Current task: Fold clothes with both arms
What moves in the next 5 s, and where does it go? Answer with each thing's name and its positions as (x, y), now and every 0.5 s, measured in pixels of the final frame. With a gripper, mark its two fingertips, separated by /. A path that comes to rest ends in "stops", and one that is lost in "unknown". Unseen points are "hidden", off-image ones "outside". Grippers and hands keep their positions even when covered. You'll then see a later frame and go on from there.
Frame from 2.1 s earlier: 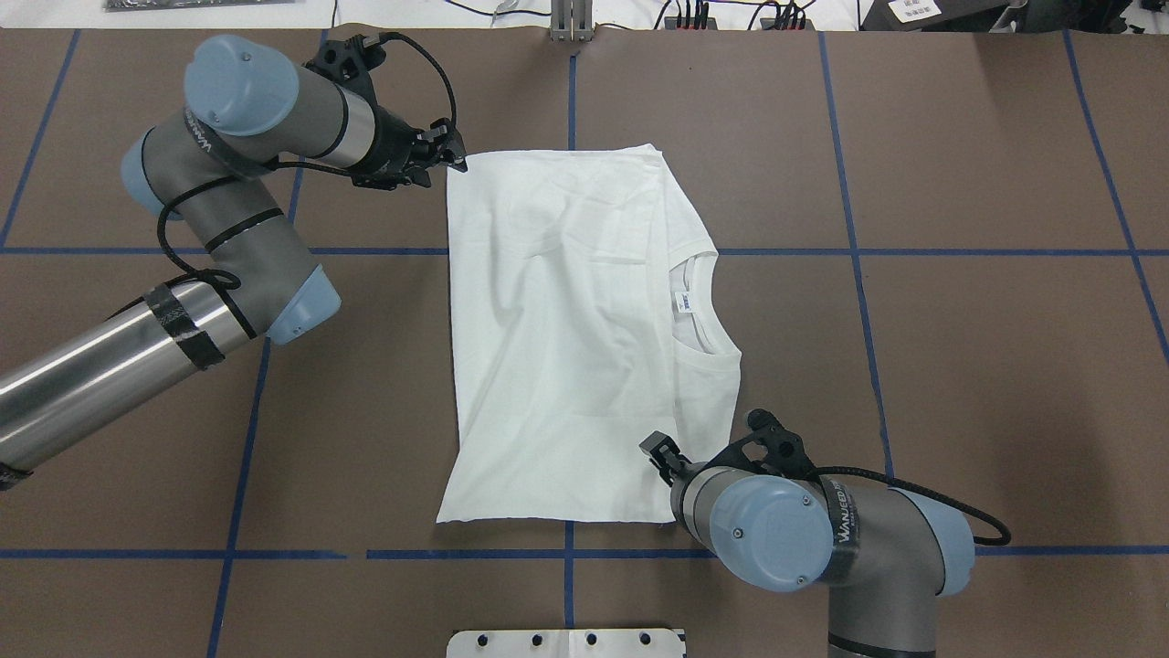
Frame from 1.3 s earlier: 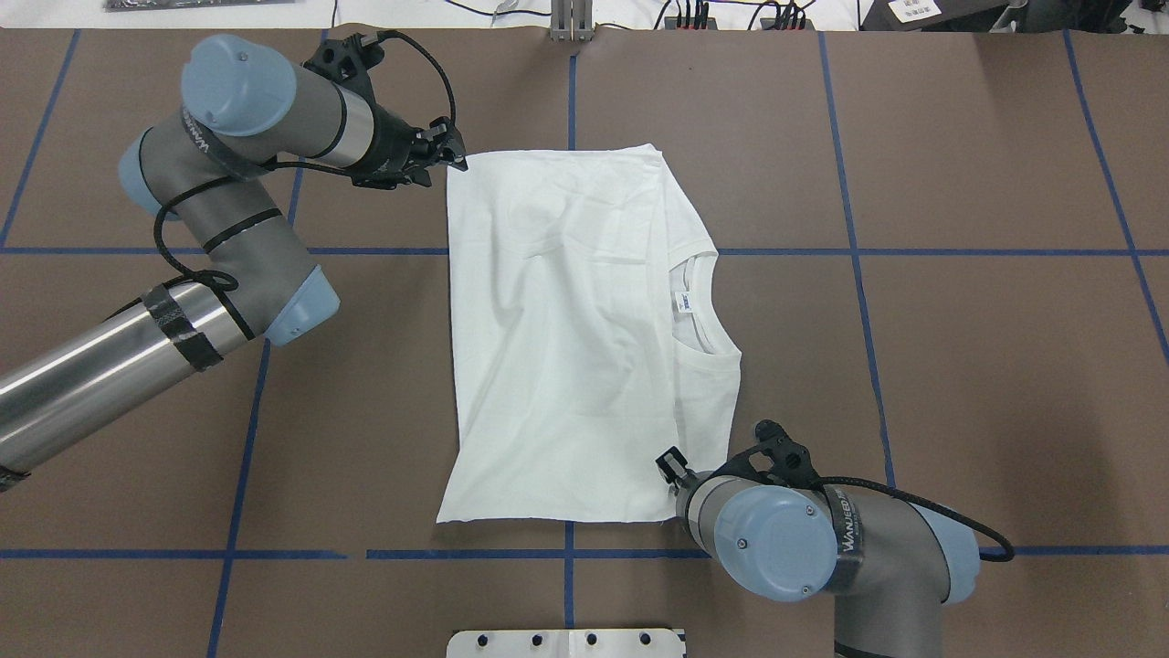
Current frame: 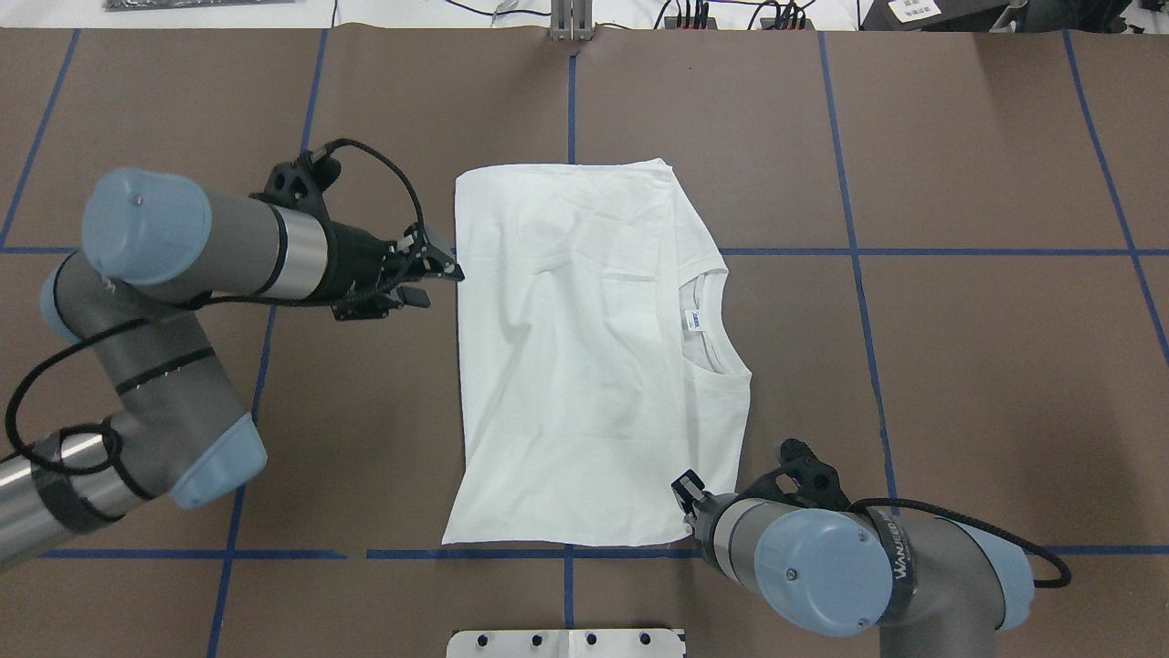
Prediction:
white t-shirt: (590, 360) (595, 371) (595, 373) (595, 373) (595, 375) (594, 383) (591, 405) (585, 403) (580, 361) (582, 334) (584, 307)
robot's left gripper: (444, 378)/(477, 352) (447, 489)/(480, 460) (444, 543)/(476, 512) (445, 568)/(477, 536) (458, 558)/(467, 549) (462, 559)/(462, 558) (461, 620)/(462, 620) (454, 564)/(454, 564) (455, 368)/(455, 368) (454, 288)/(454, 288) (409, 221)/(421, 216)
robot's right gripper: (695, 526)/(696, 528) (695, 531)/(697, 534) (696, 532)/(697, 534) (693, 532)/(695, 534) (694, 532)/(696, 534) (695, 532)/(697, 535) (701, 549)/(702, 552) (721, 484)/(723, 486) (704, 325)/(706, 328) (668, 231)/(669, 233) (644, 165)/(659, 181)

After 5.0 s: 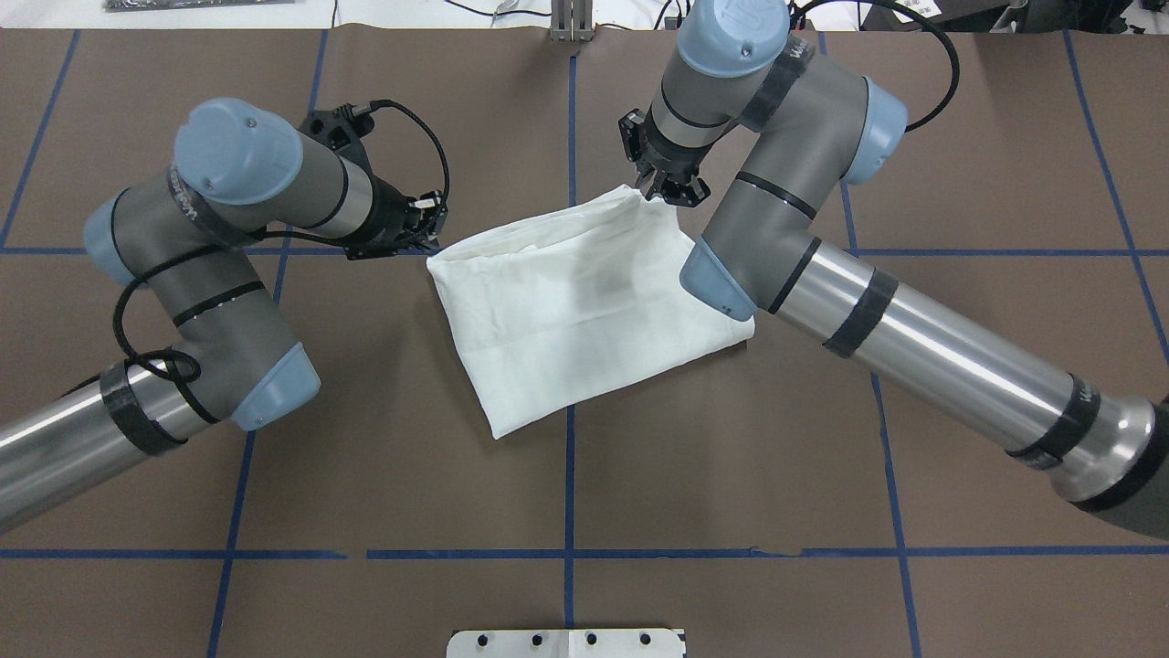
robot's left gripper: (413, 223)/(422, 219) (351, 186)/(402, 168) (273, 170)/(329, 168) (92, 143)/(147, 163) outside outside outside outside outside outside outside
robot's right gripper: (644, 167)/(658, 182) (684, 93)/(736, 132) (825, 104)/(889, 126) (1034, 140)/(1109, 136) outside outside outside outside outside stops

